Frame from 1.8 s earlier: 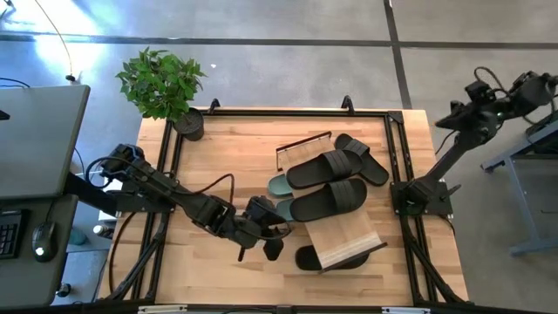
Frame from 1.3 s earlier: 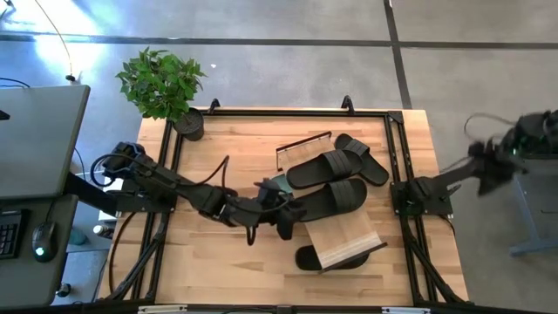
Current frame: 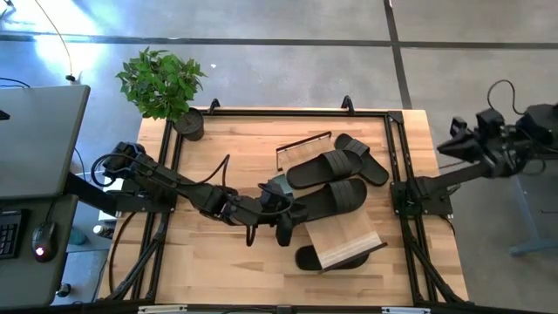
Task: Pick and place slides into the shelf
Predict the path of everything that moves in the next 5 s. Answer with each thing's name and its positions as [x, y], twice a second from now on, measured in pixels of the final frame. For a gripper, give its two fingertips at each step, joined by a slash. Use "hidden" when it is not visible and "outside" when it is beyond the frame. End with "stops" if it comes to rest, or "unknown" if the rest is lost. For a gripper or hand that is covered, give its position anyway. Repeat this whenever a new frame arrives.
robot's left gripper: [306, 207]/[311, 215] [307, 214]/[310, 224] [308, 218]/[310, 229] [307, 224]/[308, 236] stops
robot's right gripper: [438, 153]/[436, 151] [416, 129]/[415, 129] [391, 148]/[392, 151] [385, 152]/[386, 154] [445, 142]/[432, 141] [483, 175]/[466, 164] [442, 109]/[441, 101] [430, 208]/[430, 208] [354, 165]/[354, 165] [360, 90]/[360, 90] [377, 125]/[377, 125]

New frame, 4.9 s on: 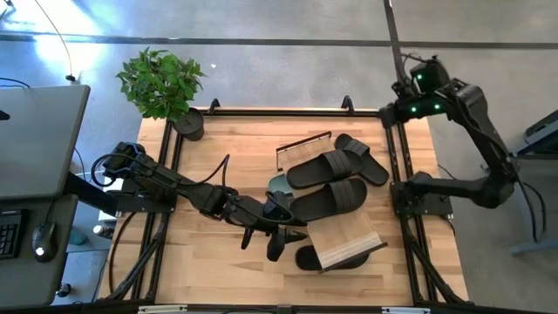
black slide sandal: [362, 160] [362, 160] [362, 160] [362, 159] [361, 158] [360, 156] [361, 155] [377, 142] [388, 122] [404, 102] [420, 82]
robot's left gripper: [307, 226]/[308, 237] [307, 227]/[308, 238] [307, 227]/[308, 239] [307, 227]/[307, 239] [307, 227]/[308, 239] [307, 227]/[308, 238] [307, 227]/[308, 238] [307, 227]/[308, 238] [310, 226]/[310, 238] [314, 214]/[315, 227] [323, 174]/[326, 181]
robot's right gripper: [376, 116]/[376, 116] [373, 152]/[375, 152] [360, 150]/[367, 154] [358, 152]/[365, 156] [357, 143]/[363, 148] [356, 145]/[358, 147] [354, 144]/[354, 144] [369, 132]/[369, 132] [386, 113]/[386, 113] [408, 85]/[408, 85] [448, 82]/[448, 82]

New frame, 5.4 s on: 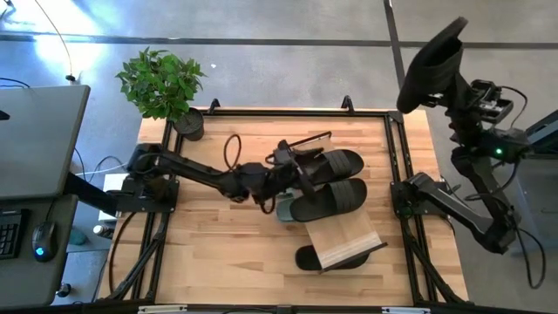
black slide sandal: [432, 66] [414, 58] [391, 61] [369, 70] [363, 71] [349, 79] [350, 78] [351, 77] [350, 77] [349, 84] [349, 94]
robot's left gripper: [324, 147]/[331, 157] [344, 128]/[349, 139] [348, 115]/[355, 126] [348, 114]/[355, 124] [345, 109]/[354, 121] [342, 102]/[356, 119] [343, 103]/[352, 113] [346, 105]/[348, 108] [346, 105]/[348, 107] [348, 107]/[350, 110] [347, 117]/[349, 121]
robot's right gripper: [452, 72]/[452, 72] [452, 62]/[452, 62] [408, 64]/[408, 64] [394, 73]/[394, 73] [389, 76]/[389, 76] [372, 81]/[372, 81] [374, 83]/[374, 83] [374, 85]/[374, 85] [372, 93]/[366, 92] [370, 111]/[360, 109] [398, 138]/[390, 134]

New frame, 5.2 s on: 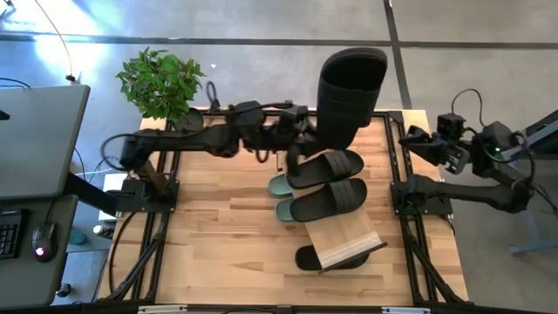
black slide sandal: [349, 98] [315, 178] [258, 212] [244, 242] [244, 257] [247, 256] [258, 250] [270, 252] [282, 253] [286, 249] [289, 246]
robot's left gripper: [339, 134]/[339, 137] [278, 209]/[277, 211] [212, 231]/[214, 232] [194, 259]/[196, 260] [204, 287]/[207, 287] [222, 276]/[224, 275] [233, 268]/[235, 267] [241, 274]/[243, 273] [256, 271]/[258, 270] [258, 270]/[259, 270] [262, 266]/[263, 266]
robot's right gripper: [406, 146]/[398, 141] [410, 158]/[402, 153] [409, 160]/[400, 155] [408, 166]/[399, 161] [405, 169]/[397, 165] [405, 172]/[397, 168] [403, 173]/[395, 169] [402, 174]/[395, 170] [398, 177]/[392, 174] [414, 196]/[414, 195] [405, 201]/[405, 201]

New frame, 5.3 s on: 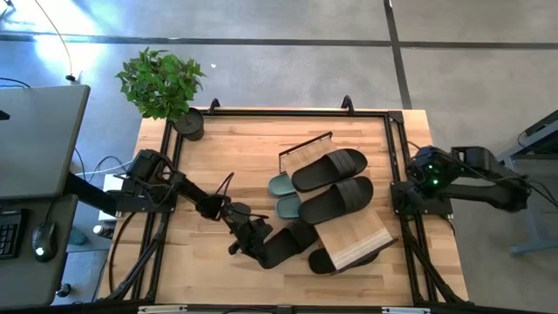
black slide sandal: [291, 243] [294, 242] [294, 241] [294, 240] [298, 241] [305, 243] [309, 240] stops
robot's left gripper: [266, 261]/[267, 260] [269, 260]/[271, 259] [269, 258]/[271, 257] [269, 258]/[271, 257] [270, 257]/[272, 256] [279, 261]/[282, 260] [285, 257]/[287, 256] [283, 257]/[289, 255] [285, 254]/[290, 253] [277, 245]/[283, 245] [273, 223]/[280, 227]
robot's right gripper: [405, 204]/[405, 204] [394, 199]/[394, 199] [383, 206]/[383, 206] [386, 219]/[386, 219] [379, 227]/[379, 227] stops

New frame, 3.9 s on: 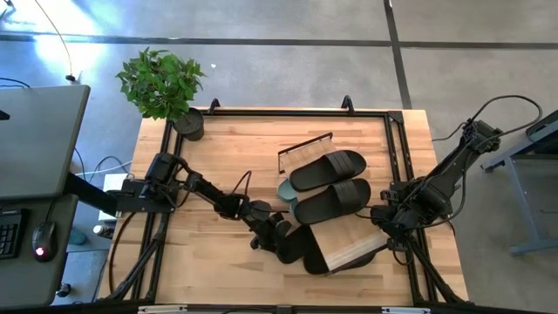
black slide sandal: [309, 240] [307, 239] [306, 238] [305, 237] [308, 236] [311, 234] [315, 233] [319, 232] [325, 230] [330, 229] [333, 228]
robot's left gripper: [284, 255]/[290, 253] [278, 247]/[284, 247] [274, 228]/[281, 231] [263, 226]/[270, 231] [260, 249]/[264, 257] [268, 246]/[273, 253] [284, 236]/[288, 244] [286, 239]/[290, 246] [289, 236]/[293, 243] [294, 239]/[298, 246] [296, 235]/[301, 242]

